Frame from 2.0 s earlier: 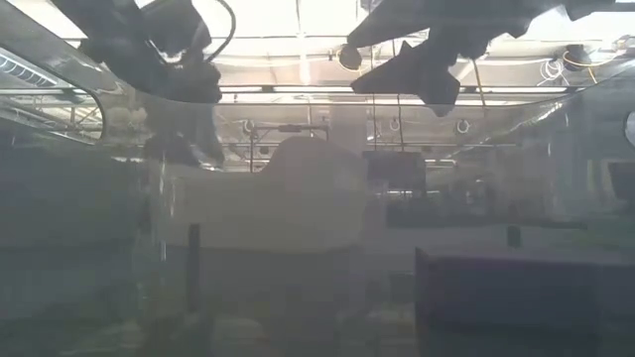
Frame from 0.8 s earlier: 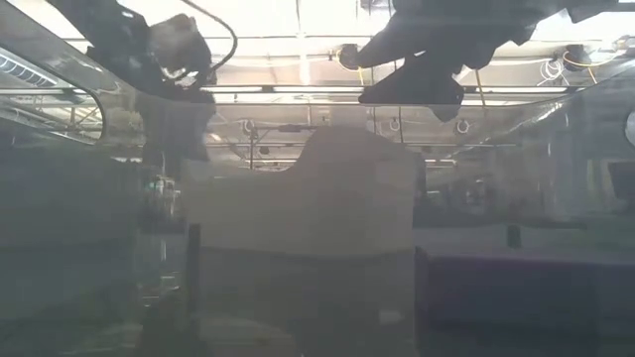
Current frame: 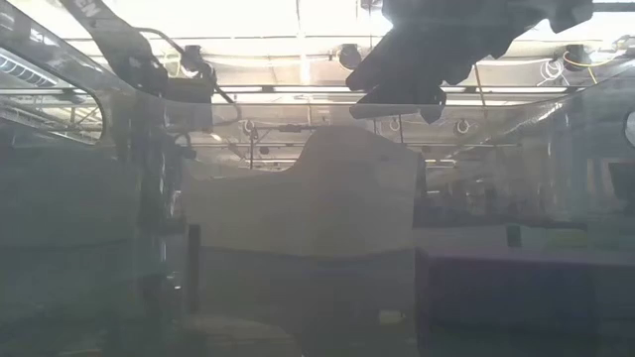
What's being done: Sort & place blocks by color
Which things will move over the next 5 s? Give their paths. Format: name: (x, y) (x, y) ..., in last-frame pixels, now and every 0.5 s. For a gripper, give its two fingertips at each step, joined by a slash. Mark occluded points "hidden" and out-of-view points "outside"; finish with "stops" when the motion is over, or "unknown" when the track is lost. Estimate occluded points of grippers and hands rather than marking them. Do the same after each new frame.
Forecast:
long purple block: hidden hidden (251, 117) (305, 33) (288, 58) (295, 66) (314, 65) (338, 75) (342, 72) hidden hidden
robot's left gripper: (140, 228)/(156, 234) (167, 225)/(174, 226) (272, 118)/(278, 113) (301, 39)/(303, 27) (266, 94)/(267, 82) (272, 80)/(270, 61) (300, 90)/(301, 78) (313, 98)/(315, 90) (296, 117)/(300, 92) (203, 117)/(196, 50) (62, 79)/outside
robot's right gripper: (349, 87)/(354, 114) (351, 91)/(356, 117) (345, 80)/(350, 108) (345, 75)/(349, 104) (355, 28)/(367, 87) (325, 28)/(345, 79) (315, 38)/(331, 83) (319, 82)/(323, 92) (332, 55)/(334, 64) outside outside

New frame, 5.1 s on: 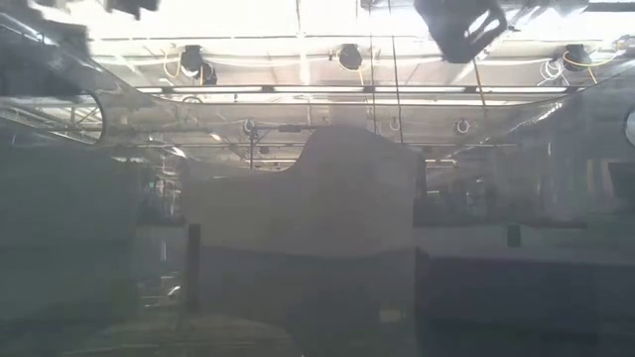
long purple block: hidden (579, 174) (589, 192) (597, 206) hidden hidden hidden hidden hidden hidden hidden
dark purple block: (528, 294) (530, 296) (536, 302) (546, 304) (568, 290) stops
robot's left gripper: (44, 73)/outside (15, 62)/outside outside outside outside outside outside outside (150, 79)/(161, 75) (34, 127)/(48, 133) (17, 134)/(47, 148)
robot's right gripper: outside outside outside outside outside outside outside outside outside/(324, 23) (337, 20)/(337, 59) (339, 23)/(338, 62)

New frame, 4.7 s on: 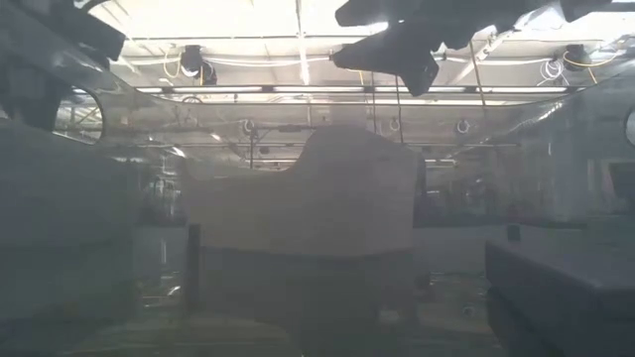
robot's left gripper: (24, 133)/(39, 141) (18, 129)/(43, 139) outside outside outside outside outside outside outside outside outside
robot's right gripper: (338, 22)/(337, 60) (339, 23)/(338, 62) (340, 21)/(339, 61) (344, 13)/(342, 56) (344, 12)/(342, 55) (344, 10)/(341, 54) (344, 10)/(341, 54) (344, 11)/(341, 54) (353, 0)/(346, 49) outside/(350, 43) outside/(352, 42)

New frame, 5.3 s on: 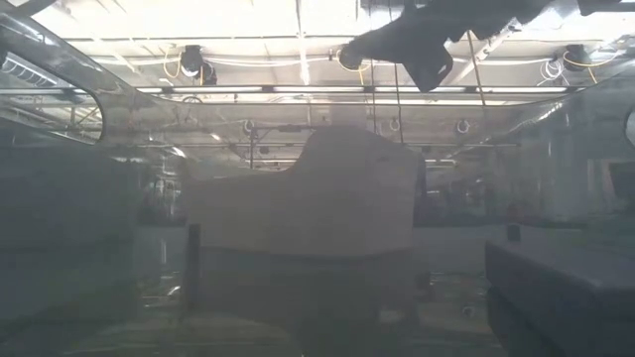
green block: hidden hidden hidden hidden (223, 6) (267, 15) (291, 76) (293, 141) hidden hidden hidden
robot's left gripper: outside outside outside outside (237, 6)/(240, 0) (285, 5)/outside (306, 89)/(310, 83) (304, 145)/(315, 138) (318, 131)/(329, 119) (341, 72)/(351, 54) (341, 75)/(351, 59)
robot's right gripper: outside/(355, 48) (373, 17)/(360, 62) (374, 18)/(361, 63) outside/(375, 29) outside/(384, 16) (365, 30)/(362, 51) (357, 50)/(359, 69) (422, 115)/(422, 130) (431, 106)/(427, 128) (528, 145)/(527, 152) (614, 215)/(605, 213)

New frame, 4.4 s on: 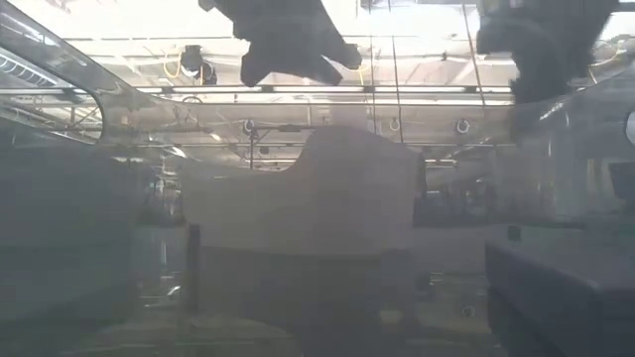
robot's left gripper: (340, 77)/(350, 58) (341, 74)/(351, 57) (341, 76)/(351, 60) (341, 76)/(351, 60) (341, 76)/(351, 60) (340, 78)/(349, 63) (339, 79)/(348, 64) (341, 76)/(352, 59) (345, 67)/(356, 50) outside outside
robot's right gripper: (510, 129)/(509, 139) (612, 210)/(603, 209) (621, 241)/(615, 238) (619, 242)/(617, 241) (633, 236)/(629, 233) outside (629, 231)/(633, 232) (419, 113)/(423, 121) outside (395, 17)/(393, 22) outside

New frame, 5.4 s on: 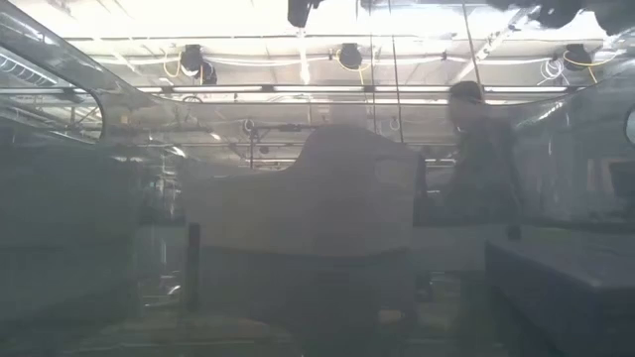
robot's left gripper: outside outside outside outside (359, 83)/(371, 64) (298, 143)/(309, 133) (291, 150)/(309, 132) (292, 149)/(314, 127) (293, 148)/(313, 128) (301, 142)/(321, 119) (308, 136)/(324, 118)
robot's right gripper: outside outside outside (379, 18)/(382, 14) (415, 62)/(426, 63) (444, 130)/(444, 151) (521, 195)/(521, 203) (562, 208)/(538, 207) (555, 232)/(532, 228) (548, 247)/(534, 243) (489, 207)/(484, 206)

